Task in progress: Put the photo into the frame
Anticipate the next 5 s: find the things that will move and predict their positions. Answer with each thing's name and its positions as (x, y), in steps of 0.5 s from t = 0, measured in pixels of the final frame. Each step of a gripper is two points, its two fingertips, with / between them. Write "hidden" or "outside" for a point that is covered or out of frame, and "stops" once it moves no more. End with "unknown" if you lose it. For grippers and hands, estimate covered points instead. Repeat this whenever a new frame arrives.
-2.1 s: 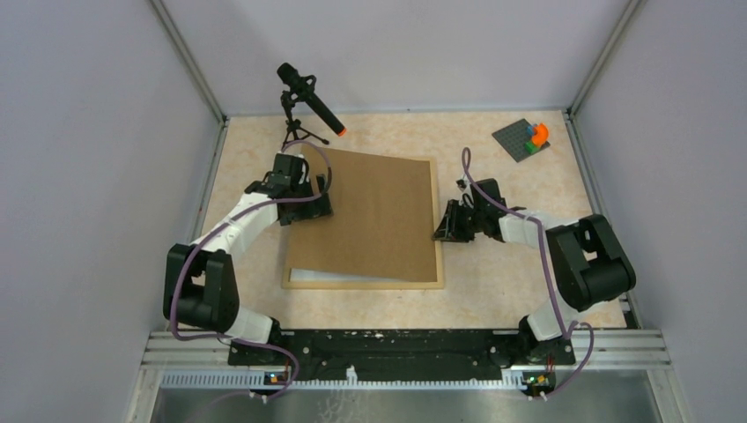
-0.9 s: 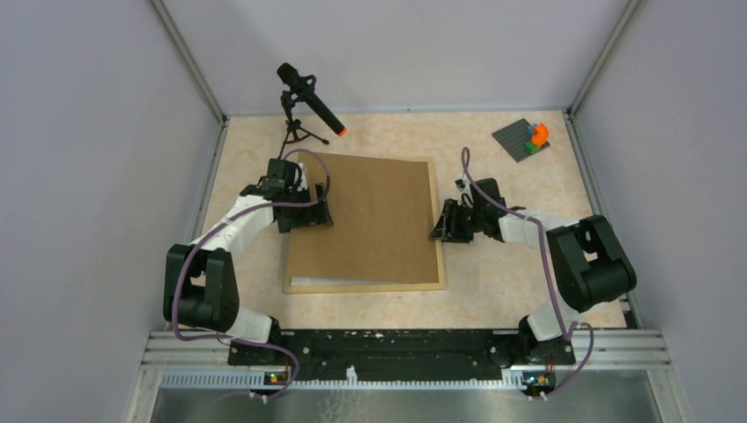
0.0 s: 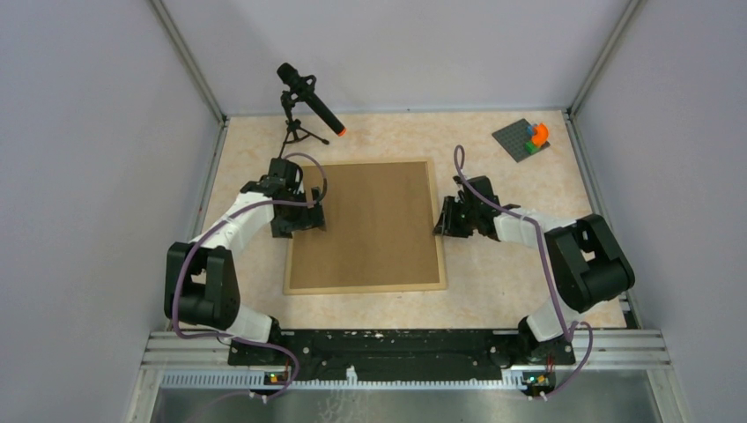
robot's left gripper: (294, 236)/(324, 229) (294, 233)/(323, 226) (314, 234)/(340, 225) (292, 241)/(321, 229) (294, 261)/(323, 248) (284, 260)/(314, 246) (293, 266)/(322, 252) (301, 263)/(328, 248) (304, 267)/(333, 256) (314, 263)/(345, 259) (290, 223)/(318, 208)

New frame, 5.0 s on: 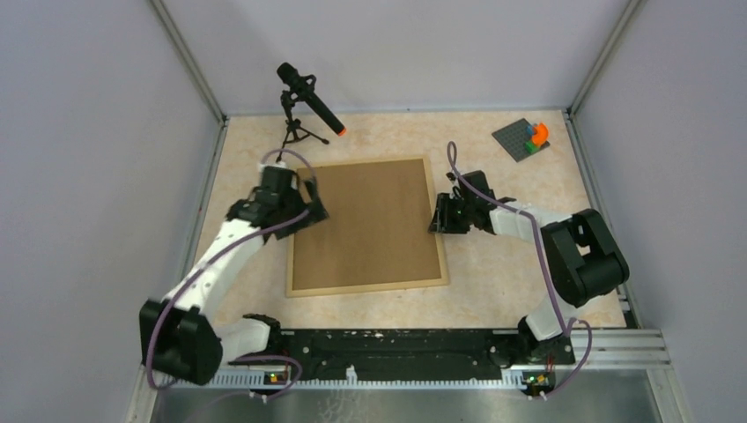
robot's left gripper: (299, 230)/(328, 218) (289, 240)/(309, 225) (378, 237)/(384, 235) (405, 252)/(405, 252) stops
robot's right gripper: (429, 230)/(440, 230) (429, 229)/(443, 230) (439, 230)/(443, 230) (446, 252)/(450, 252) (441, 257)/(445, 258) (444, 256)/(448, 256) (439, 255)/(443, 255) (439, 255)/(443, 256) (431, 257)/(444, 257) (440, 244)/(447, 245) (439, 254)/(444, 254)

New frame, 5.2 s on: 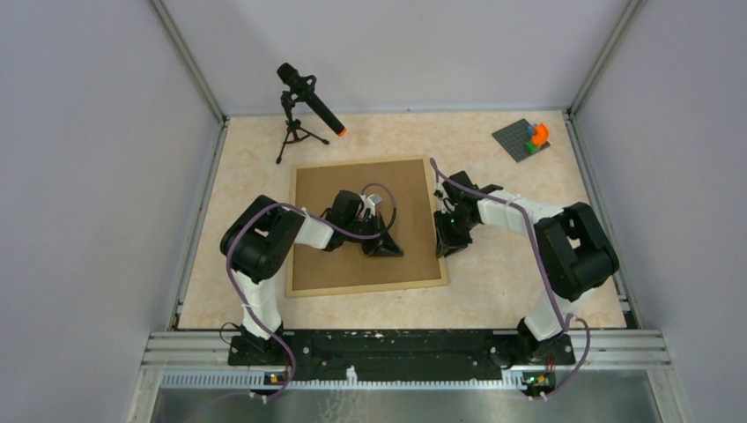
robot's left gripper: (402, 254)/(402, 254) (401, 254)/(401, 254) (401, 248)/(402, 247) (408, 227)/(408, 227) (406, 227)/(406, 227) (405, 227)/(405, 227) (405, 227)/(405, 227) (405, 227)/(405, 227) (407, 211)/(409, 210) (404, 202)/(404, 202) (404, 203)/(404, 203)
robot's right gripper: (438, 255)/(443, 255) (438, 258)/(446, 256) (439, 221)/(452, 221) (434, 214)/(440, 215) (434, 215)/(438, 215) (432, 215)/(438, 216) (424, 217)/(435, 216) (435, 194)/(445, 195) (429, 177)/(438, 179) stops

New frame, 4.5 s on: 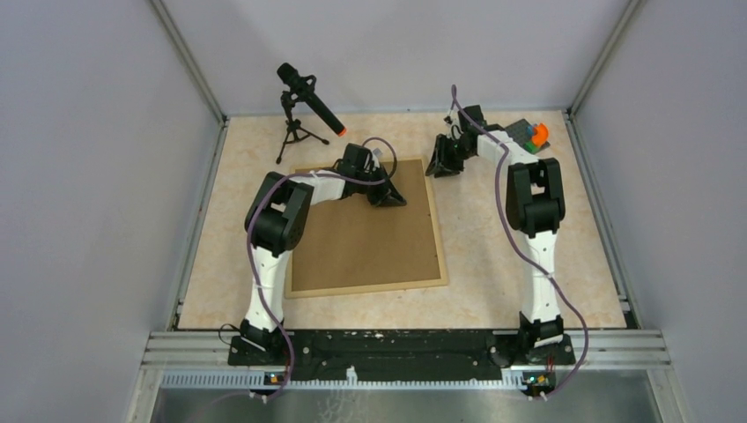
wooden picture frame: (364, 227) (364, 227) (364, 227) (364, 227) (364, 227) (364, 227) (367, 226) (375, 226) (384, 227) stops
brown backing board: (364, 227) (364, 227) (364, 227) (364, 227) (364, 227) (364, 227) (367, 226) (375, 226) (384, 227) stops
robot's left gripper: (404, 202)/(404, 202) (404, 203)/(404, 203) (403, 203)/(403, 203) (402, 204)/(402, 204) (403, 204)/(404, 204) (348, 201)/(372, 193) (284, 255)/(307, 236) (321, 263)/(346, 252) (397, 300)/(418, 306) (417, 250)/(435, 257) (430, 284)/(450, 288)
robot's right gripper: (426, 175)/(434, 177) (425, 176)/(432, 177) (424, 177)/(431, 178) (416, 174)/(426, 174) (422, 181)/(434, 183) (425, 212)/(439, 212) (428, 241)/(449, 241) (438, 218)/(460, 221) (438, 180)/(460, 183) (464, 224)/(479, 231) (455, 208)/(466, 214)

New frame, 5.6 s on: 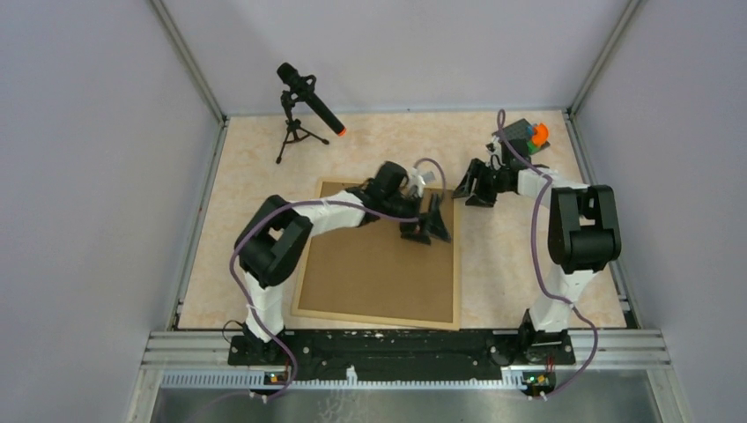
robot's left gripper: (433, 243)/(451, 241) (406, 238)/(419, 232) (403, 241)/(414, 233) (403, 241)/(414, 234) (404, 241)/(414, 234) (404, 241)/(414, 234) (404, 241)/(414, 234) (404, 241)/(414, 234) (404, 241)/(414, 234) (404, 241)/(414, 234) (371, 213)/(394, 208)
robot's right gripper: (453, 196)/(465, 203) (458, 209)/(463, 212) (454, 212)/(459, 214) (448, 209)/(458, 212) (461, 211)/(467, 214) (457, 211)/(463, 213) (455, 210)/(461, 212) (457, 211)/(462, 213) (454, 211)/(460, 212) (451, 211)/(459, 211) (443, 201)/(466, 204)

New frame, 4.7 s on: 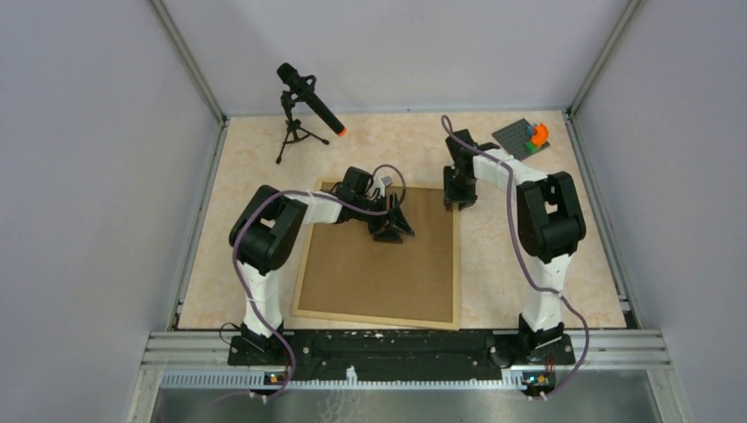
wooden picture frame: (382, 252) (382, 252) (381, 249) (403, 240) (392, 236) (391, 236) (385, 237) (376, 244) stops
brown backing board: (382, 252) (382, 252) (381, 249) (403, 240) (392, 236) (391, 236) (385, 237) (376, 244) stops
robot's left gripper: (403, 241)/(414, 234) (326, 208)/(353, 200) (303, 253)/(330, 240) (353, 293)/(381, 293) (363, 287)/(391, 294) (405, 241)/(431, 245) (442, 282)/(463, 287) (424, 245)/(445, 244) (402, 242)/(422, 236) stops
robot's right gripper: (449, 209)/(459, 209) (444, 218)/(468, 220) (433, 231)/(453, 233) (428, 183)/(448, 185) (408, 169)/(431, 169) (478, 217)/(492, 224) (458, 205)/(468, 209) (458, 205)/(469, 211) (456, 214)/(461, 216) (454, 214)/(458, 216) (447, 213)/(453, 213)

